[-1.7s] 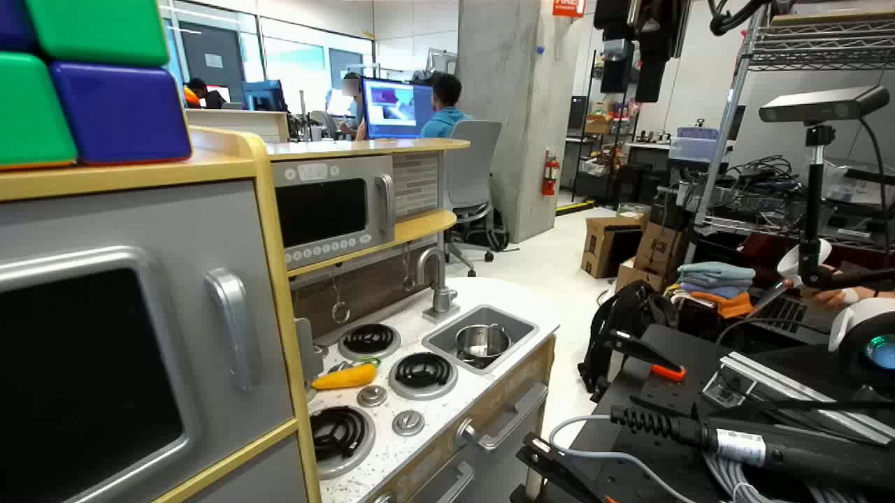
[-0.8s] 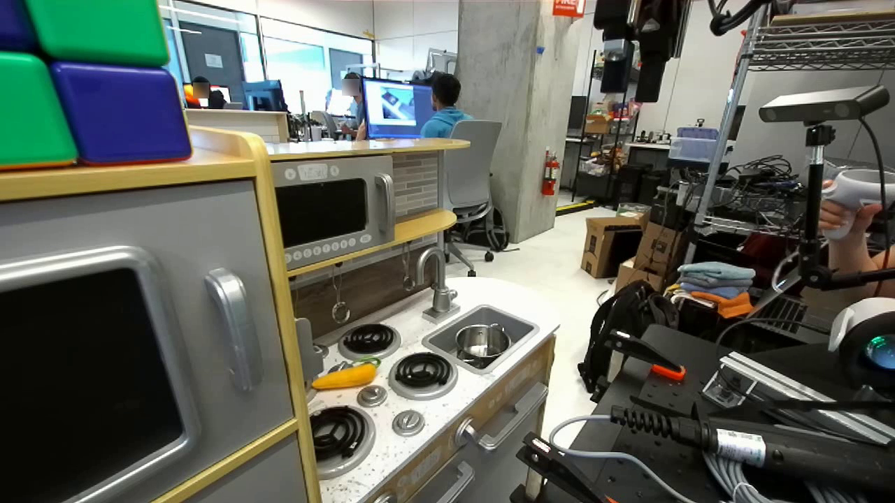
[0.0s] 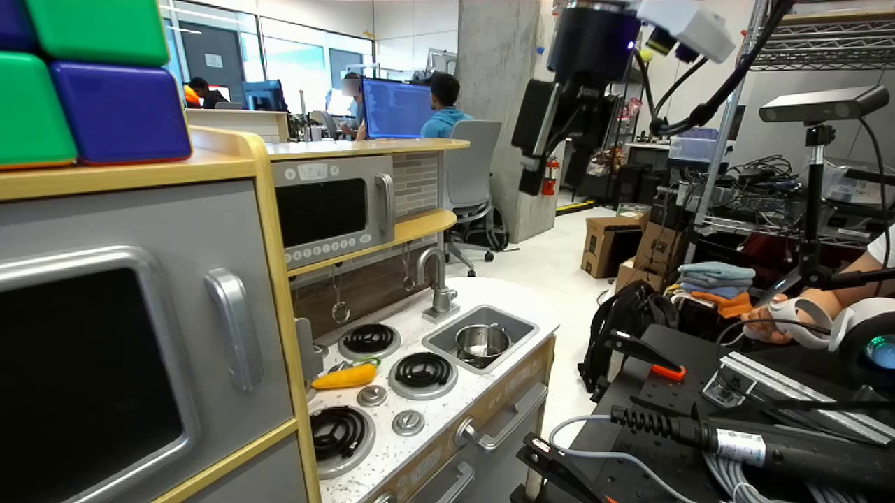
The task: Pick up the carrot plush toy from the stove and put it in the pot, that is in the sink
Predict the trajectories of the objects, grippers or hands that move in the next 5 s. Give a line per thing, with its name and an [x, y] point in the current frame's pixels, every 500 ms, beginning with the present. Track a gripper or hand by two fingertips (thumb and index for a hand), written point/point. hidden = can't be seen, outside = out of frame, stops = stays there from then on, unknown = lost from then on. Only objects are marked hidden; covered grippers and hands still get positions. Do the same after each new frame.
white VR controller: [787, 319] [808, 280] [829, 241] [846, 207] [796, 239] [747, 271] [716, 290] [736, 273] [756, 255] [754, 260] [728, 289]
human hand: [778, 300]/[745, 319] [809, 262]/[782, 281] [840, 224]/[819, 243] [865, 191]/[849, 210] [806, 224]/[788, 241] [747, 258]/[727, 272] [709, 279]/[688, 291] [732, 266]/[710, 276] [755, 253]/[731, 262] [751, 258]/[727, 266] [715, 284]/[693, 292]
gripper: [570, 185]/[530, 194] [534, 239]/[492, 258] [520, 241]/[488, 262] [459, 234]/[426, 255] [474, 217]/[455, 223] [477, 248]/[473, 274] [446, 263]/[448, 303] [429, 306]/[429, 348] [416, 316]/[412, 355] [398, 317]/[401, 358] [374, 330]/[378, 374]

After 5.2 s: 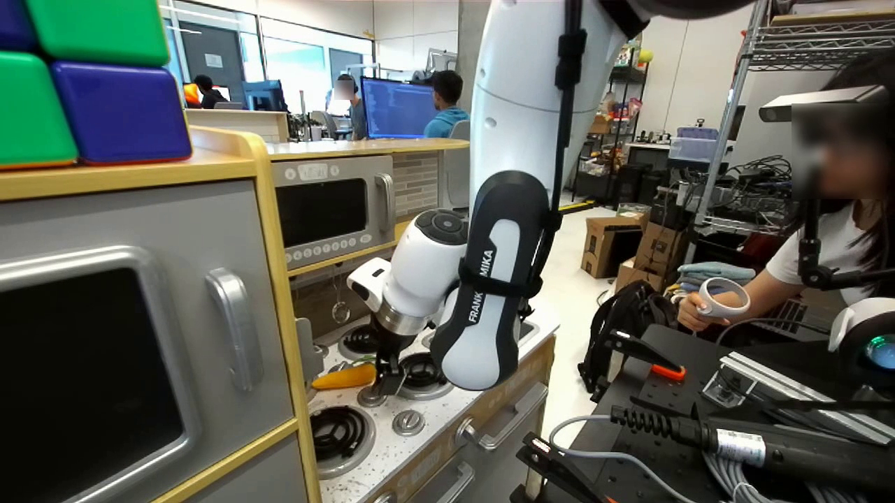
orange carrot plush toy: [348, 376] [348, 376] [348, 376] [348, 376] [348, 376] [348, 376] [348, 378] [347, 381] [374, 364] [435, 329] hidden
white VR controller: [717, 300] [709, 294] [703, 271] [705, 266] [704, 264] [702, 280] [708, 287] [730, 275] [774, 221] [748, 249] [712, 268]
human hand: [701, 295]/[680, 302] [693, 287]/[672, 294] [691, 263]/[671, 272] [692, 259]/[675, 270] [691, 256]/[675, 267] [689, 276]/[673, 287] [693, 284]/[676, 294] [717, 269]/[700, 279] [762, 216]/[747, 227] [738, 244]/[725, 254] [706, 263]/[694, 274]
gripper: [373, 343]/[377, 388] [367, 353]/[369, 396] [367, 353]/[365, 396] [361, 316]/[354, 356] [354, 330]/[341, 369] [351, 348]/[334, 386] [351, 367]/[339, 394] [350, 378]/[347, 384] [371, 363]/[371, 365] [434, 321]/[433, 322] [493, 319]/[492, 320]

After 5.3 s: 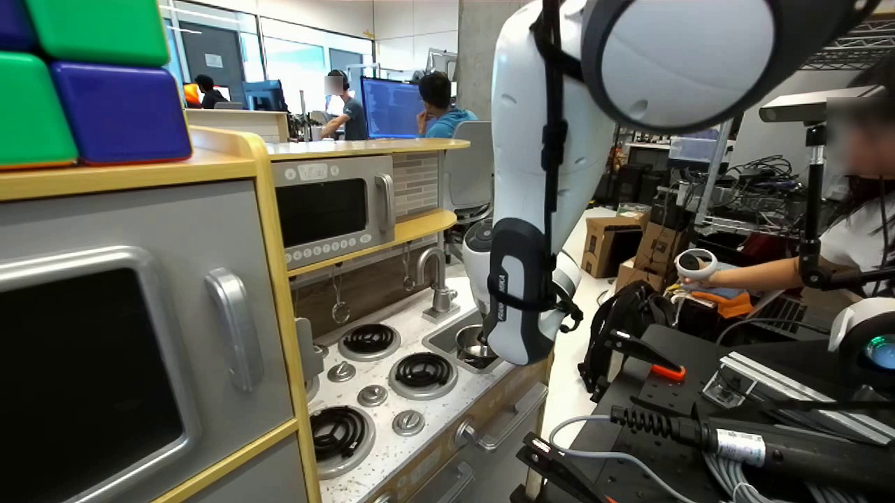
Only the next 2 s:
white VR controller: [694, 267] [694, 257] [695, 251] [724, 224] [753, 196]
human hand: [689, 263]/[678, 275] [688, 254]/[677, 265] [689, 251]/[677, 260] [716, 221]/[703, 232] [743, 190]/[729, 204]
gripper: [504, 336]/[503, 337] [510, 317]/[509, 318] [500, 311]/[499, 311] [477, 319]/[476, 319] [466, 332]/[454, 336]

